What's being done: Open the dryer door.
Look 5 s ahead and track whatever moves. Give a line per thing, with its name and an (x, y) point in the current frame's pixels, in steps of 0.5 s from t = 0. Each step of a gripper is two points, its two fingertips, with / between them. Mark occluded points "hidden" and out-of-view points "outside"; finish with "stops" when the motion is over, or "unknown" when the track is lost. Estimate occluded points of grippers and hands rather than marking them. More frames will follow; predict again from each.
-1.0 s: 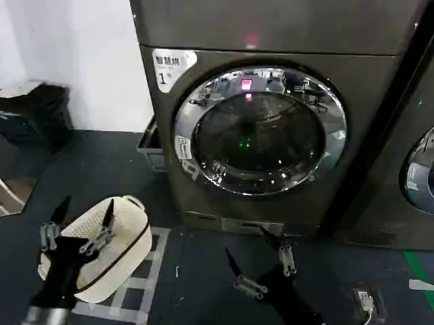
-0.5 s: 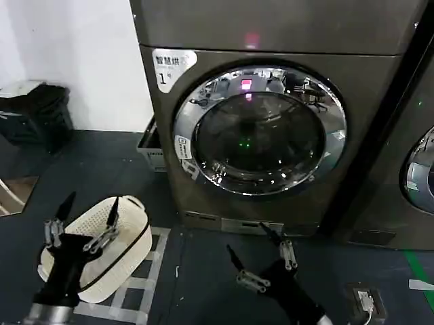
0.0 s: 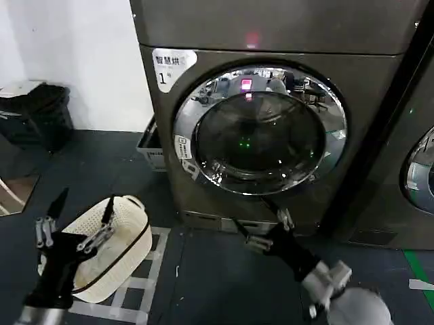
round chrome-rimmed dryer door: (260, 131) (260, 131) (260, 131) (260, 131) (260, 131) (259, 139) (260, 149) (269, 168) (276, 185) (278, 187) (304, 208)
robot's left gripper: (61, 195)/(108, 201) (64, 197)/(110, 203) (65, 198)/(111, 204) (62, 197)/(110, 204) (62, 198)/(109, 204) (52, 203)/(95, 204) (84, 186)/(116, 190) (123, 167)/(147, 175) (178, 161)/(194, 175) (233, 173)/(246, 194) (275, 186)/(288, 212)
robot's right gripper: (250, 203)/(273, 184) (220, 180)/(239, 161) (207, 173)/(223, 154) (188, 163)/(205, 146) (182, 159)/(198, 143) (184, 182)/(196, 161) (200, 226)/(206, 196) (225, 272)/(224, 233) (279, 277)/(280, 238) (405, 206)/outside outside

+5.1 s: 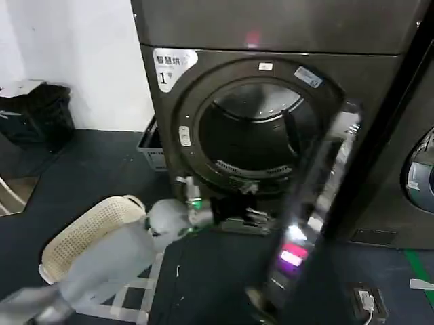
round chrome-rimmed dryer door: (311, 213) (382, 215) (404, 206) (414, 194) (410, 179) stops
robot's left gripper: (288, 192)/(300, 220) (332, 213)/(342, 245) (377, 212)/(389, 246) (411, 195)/(428, 228) (408, 170)/(429, 202) (359, 147)/(383, 174) (272, 174)/(281, 205) (192, 200)/(192, 226) (141, 215)/(132, 239) (112, 223)/(95, 244) (111, 225)/(93, 245)

